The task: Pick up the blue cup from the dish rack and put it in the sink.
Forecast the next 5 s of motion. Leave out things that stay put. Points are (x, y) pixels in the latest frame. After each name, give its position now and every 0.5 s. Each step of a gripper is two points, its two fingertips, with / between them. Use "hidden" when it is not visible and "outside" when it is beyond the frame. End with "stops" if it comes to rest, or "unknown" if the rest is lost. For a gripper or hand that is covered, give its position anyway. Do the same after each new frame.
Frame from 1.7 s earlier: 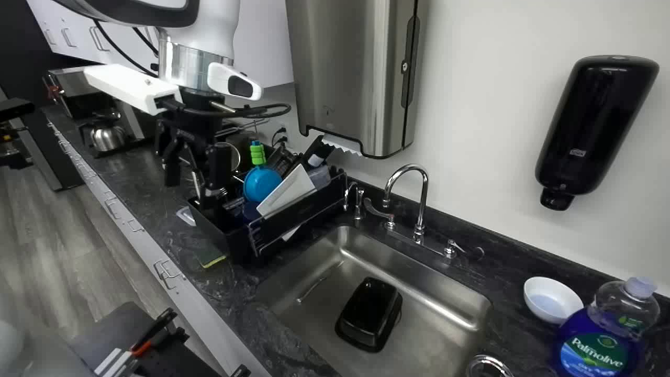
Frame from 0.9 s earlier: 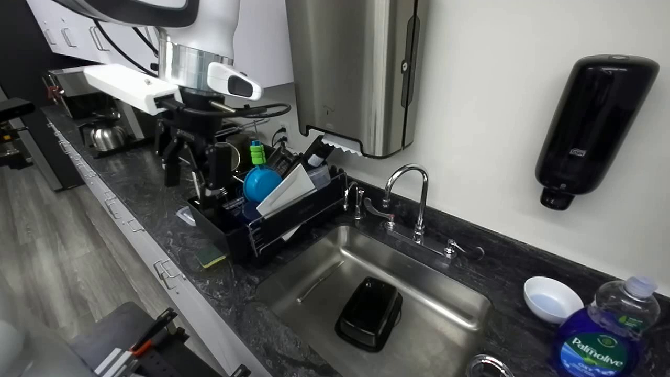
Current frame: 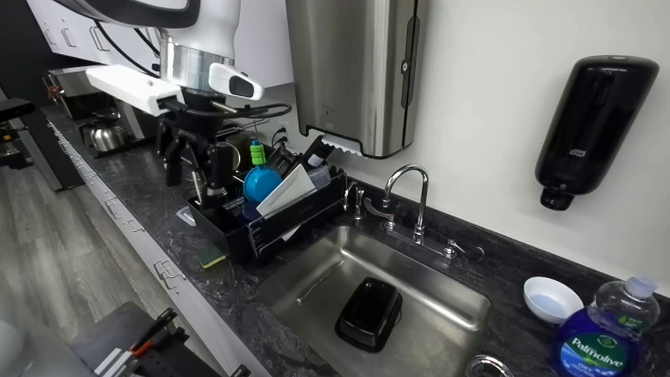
gripper: (212, 206)/(178, 186) (253, 196)/(218, 181) (258, 187)/(216, 180) (255, 176)/(212, 180) (257, 178)/(214, 182) (253, 173)/(213, 182) (254, 175)/(222, 191) (236, 168)/(209, 186) (244, 152)/(217, 167) (240, 157)/(211, 168) (231, 157)/(201, 166)

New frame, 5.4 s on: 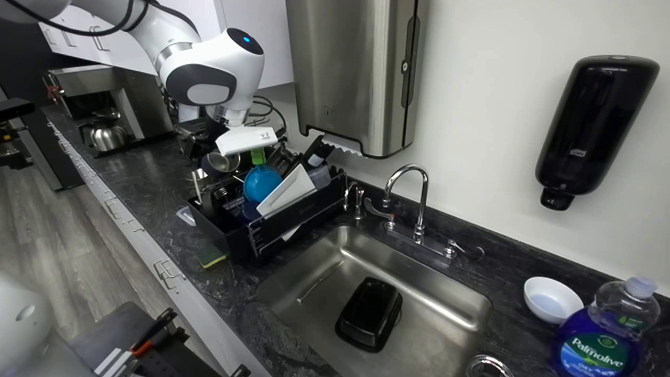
gripper: (231, 157)/(201, 166) (226, 150)/(196, 158) (222, 155)/(192, 164) (214, 157)/(184, 167) (214, 157)/(185, 168) (222, 159)/(193, 169) (227, 155)/(198, 165) (225, 160)/(196, 169) (223, 161)/(194, 171) (221, 162)/(192, 171) (214, 164)/(197, 170)

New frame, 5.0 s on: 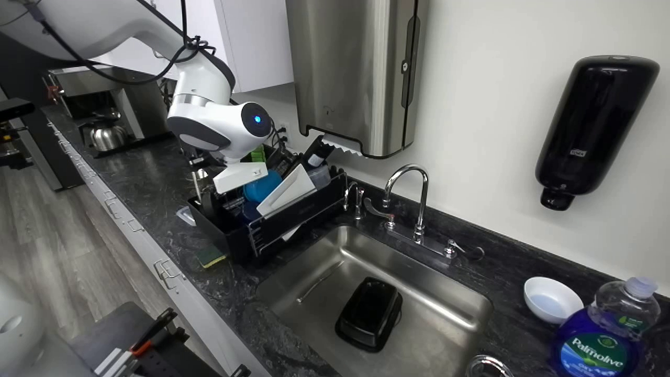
dark blue metal cup: (220, 165) (220, 165) (219, 165) (219, 165) (219, 164) (217, 163) (215, 162) (212, 164) (209, 166) (224, 177) (245, 190)
gripper: (214, 164)/(197, 170) (207, 167)/(205, 168) (208, 167)/(206, 168) (206, 166)/(204, 167) (205, 166)/(203, 167) (212, 164)/(210, 165) (208, 166)/(207, 167) (195, 174)/(193, 176) (191, 166)/(189, 167) (224, 173)/(222, 175) (243, 180)/(240, 181)

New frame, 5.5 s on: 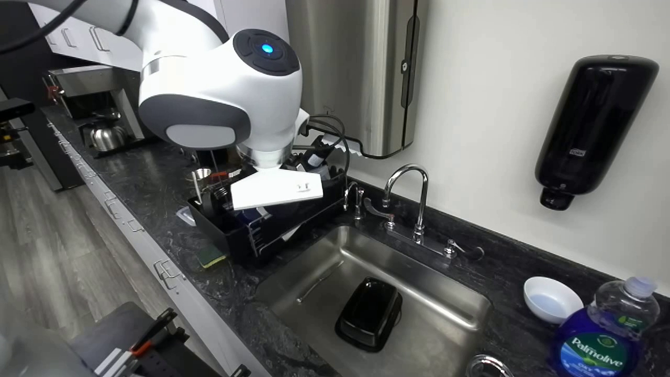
dark blue metal cup: (267, 205) (280, 218) (301, 229) (325, 241) (344, 251) (350, 253) (350, 253) (356, 261) (374, 289) (392, 315) (404, 327)
gripper: (266, 194)/(263, 194) (281, 204)/(278, 204) (304, 218)/(302, 218) (326, 233)/(323, 232) (342, 244)/(339, 243) (343, 244)/(340, 243) (343, 244)/(340, 243) (346, 245)/(344, 244) (359, 278)/(356, 278) (386, 302)/(383, 301) (391, 313)/(389, 312)

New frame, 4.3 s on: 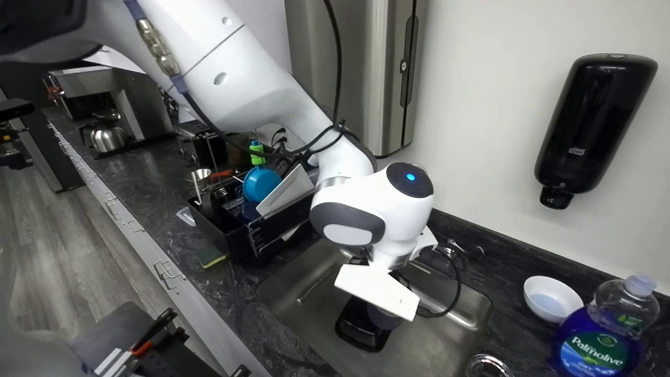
dark blue metal cup: (385, 309) (399, 321) (406, 332) (408, 339) (406, 343) (407, 345) (408, 341) (408, 342) (411, 349) stops
gripper: (374, 295)/(371, 294) (391, 307)/(389, 306) (393, 317)/(391, 316) (395, 324)/(393, 323) (391, 328)/(389, 327) (394, 333)/(391, 332) (393, 325)/(391, 324) (394, 326)/(391, 325) (397, 335)/(395, 334) (408, 333)/(393, 327) (438, 308)/(402, 297)

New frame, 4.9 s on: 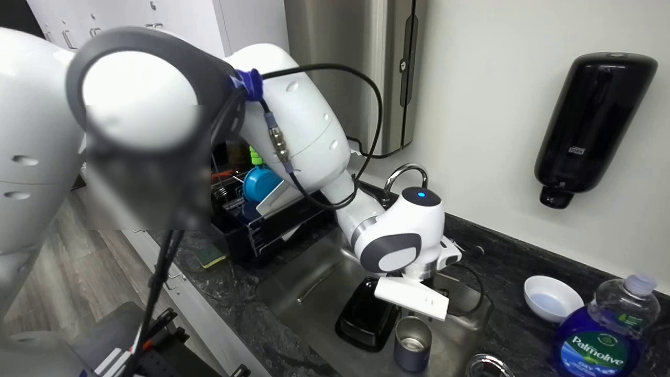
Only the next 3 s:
gripper: (430, 317)/(401, 308) (429, 280)/(391, 268) (402, 254)/(362, 242) (372, 238)/(327, 226) (360, 235)/(316, 224) (358, 239)/(321, 218) (359, 241)/(323, 219)

